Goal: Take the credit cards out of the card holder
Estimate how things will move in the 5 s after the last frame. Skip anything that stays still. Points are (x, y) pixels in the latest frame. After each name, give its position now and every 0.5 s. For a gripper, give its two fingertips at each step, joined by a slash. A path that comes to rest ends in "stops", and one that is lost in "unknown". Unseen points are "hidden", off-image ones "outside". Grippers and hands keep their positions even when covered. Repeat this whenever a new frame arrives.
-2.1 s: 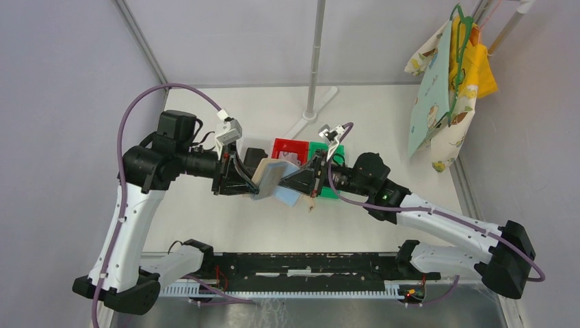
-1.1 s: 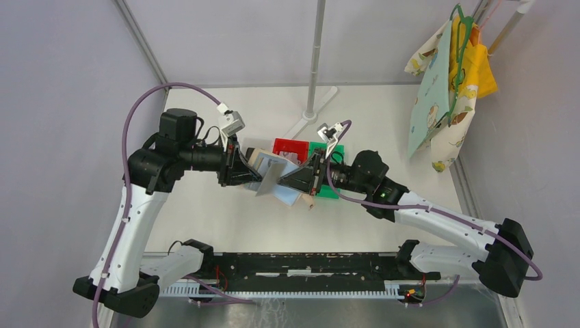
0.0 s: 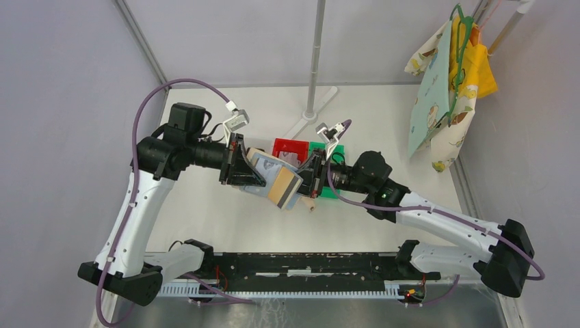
tan card holder with blue sleeves: (270, 178) (269, 174) (271, 166) (271, 166) (269, 172) (269, 176) (273, 169) (275, 156) (275, 151) (267, 154) (271, 185)
gold card with black stripe: (285, 188) (285, 183) (286, 171) (286, 172) (285, 181) (285, 186) (288, 177) (291, 161) (291, 154) (275, 150) (277, 183)
robot's left gripper: (266, 181)/(266, 182) (264, 177)/(264, 178) (264, 171)/(264, 172) (268, 168)/(269, 169) (267, 182)/(267, 183) (266, 186)/(266, 187) (268, 178)/(267, 179) (268, 162)/(267, 163) (269, 155)/(269, 156) (256, 142)/(263, 167) (255, 159)/(259, 184)
robot's right gripper: (276, 183)/(276, 182) (291, 170)/(297, 159) (313, 161)/(324, 146) (314, 156)/(317, 141) (293, 163)/(297, 145) (277, 181)/(276, 168) (295, 196)/(295, 176) (298, 192)/(294, 173) (290, 160)/(287, 153) (278, 147)/(278, 147) (282, 183)/(282, 183)

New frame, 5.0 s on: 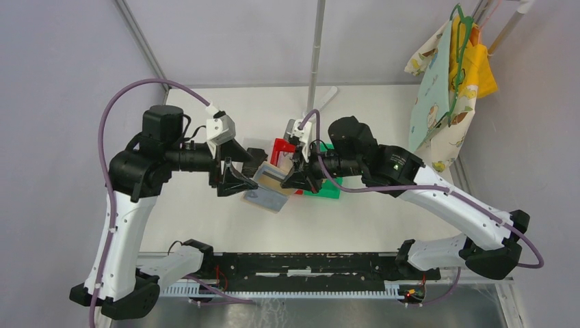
tan card holder with blue sleeves: (271, 186) (260, 189) (264, 179) (270, 173) (268, 177) (270, 183) (272, 188) (271, 190) (270, 182) (272, 170) (272, 161)
gold card with black stripe: (277, 183) (267, 183) (271, 172) (271, 163) (269, 165) (267, 173) (268, 180) (265, 185) (265, 179) (268, 168) (270, 160)
robot's left gripper: (255, 159)/(259, 184) (262, 177)/(262, 185) (265, 173)/(265, 173) (268, 164)/(268, 164) (266, 168)/(267, 168) (267, 184)/(267, 188) (266, 186)/(265, 191) (266, 184)/(266, 184) (268, 174)/(268, 174) (269, 154)/(269, 154) (270, 152)/(270, 152)
robot's right gripper: (282, 183)/(282, 183) (269, 185)/(269, 185) (283, 195)/(290, 176) (282, 182)/(285, 166) (279, 173)/(279, 173) (277, 183)/(277, 183) (277, 185)/(277, 185) (277, 189)/(278, 187) (298, 169)/(305, 153) (282, 180)/(283, 174) (276, 172)/(275, 169)

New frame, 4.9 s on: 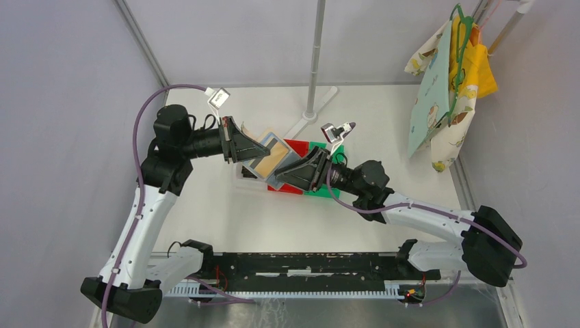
tan card holder with blue sleeves: (273, 160) (271, 161) (272, 162) (274, 162) (273, 159) (271, 166) stops
gold card with black stripe: (270, 159) (271, 160) (275, 164) (283, 168) (304, 170) (321, 177) (322, 171) (322, 174) (324, 177) (324, 177) hidden
robot's left gripper: (270, 151)/(270, 151) (271, 153)/(271, 153) (272, 155)/(272, 155) (270, 152)/(270, 152) (267, 148)/(267, 148) (265, 156)/(265, 156) (264, 161)/(264, 161) (262, 165)/(262, 165) (261, 164)/(261, 164) (262, 161)/(262, 161) (262, 160)/(262, 160)
robot's right gripper: (276, 175)/(275, 171) (273, 171)/(272, 168) (273, 171)/(273, 171) (281, 176)/(281, 176) (309, 175)/(309, 175) (328, 188)/(328, 188) (326, 173)/(326, 173) (322, 170)/(330, 169) (319, 165)/(332, 149) (313, 188)/(316, 166) (299, 182)/(301, 170)

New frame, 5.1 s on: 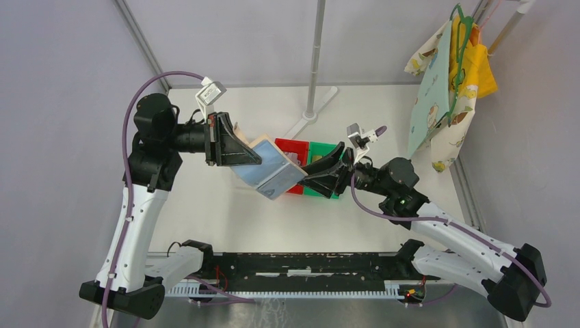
tan card holder with blue sleeves: (269, 168) (270, 169) (270, 171) (269, 173) (270, 176) (270, 178) (273, 181) stops
robot's left gripper: (262, 159)/(262, 159) (262, 159)/(262, 159) (262, 159)/(262, 159) (262, 160)/(262, 160) (261, 166)/(261, 166) (261, 165)/(261, 166) (262, 162)/(260, 165) (260, 170)/(259, 175) stops
robot's right gripper: (298, 179)/(299, 169) (295, 183)/(296, 169) (294, 192)/(292, 170) (279, 173)/(281, 154) (270, 167)/(274, 152) (268, 157)/(268, 157) (276, 162)/(276, 162) (275, 167)/(275, 167) (275, 165)/(275, 165) (274, 174)/(280, 152) (266, 163)/(272, 151)

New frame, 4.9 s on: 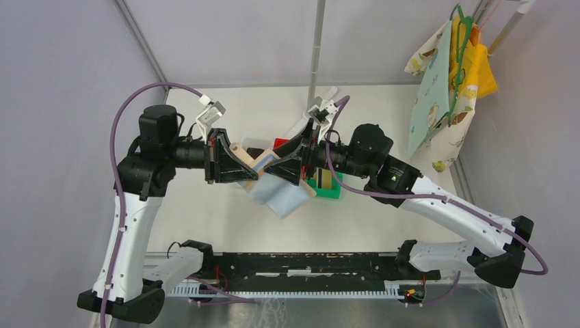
robot's right gripper: (266, 164)/(273, 150) (277, 170)/(283, 156) (293, 177)/(300, 146) (280, 175)/(286, 150) (277, 177)/(277, 173) (280, 174)/(280, 174) (282, 173)/(282, 173) (282, 175)/(282, 175) (279, 173)/(279, 173) (270, 173)/(270, 173) (292, 157)/(299, 143)

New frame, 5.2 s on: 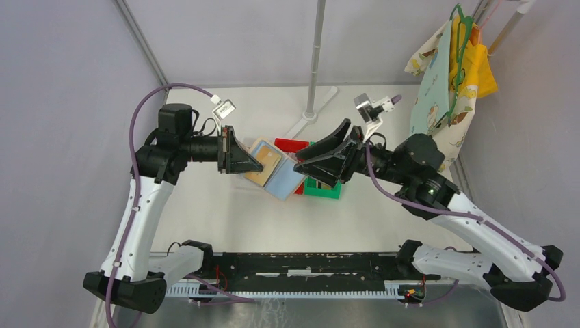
robot's right gripper: (293, 163)/(295, 151) (274, 178)/(276, 173) (268, 173)/(269, 169) (265, 168)/(265, 168) (271, 168)/(273, 166) (267, 165)/(268, 164) (265, 165)/(265, 165) (273, 168)/(273, 168) (277, 171)/(277, 171) stops

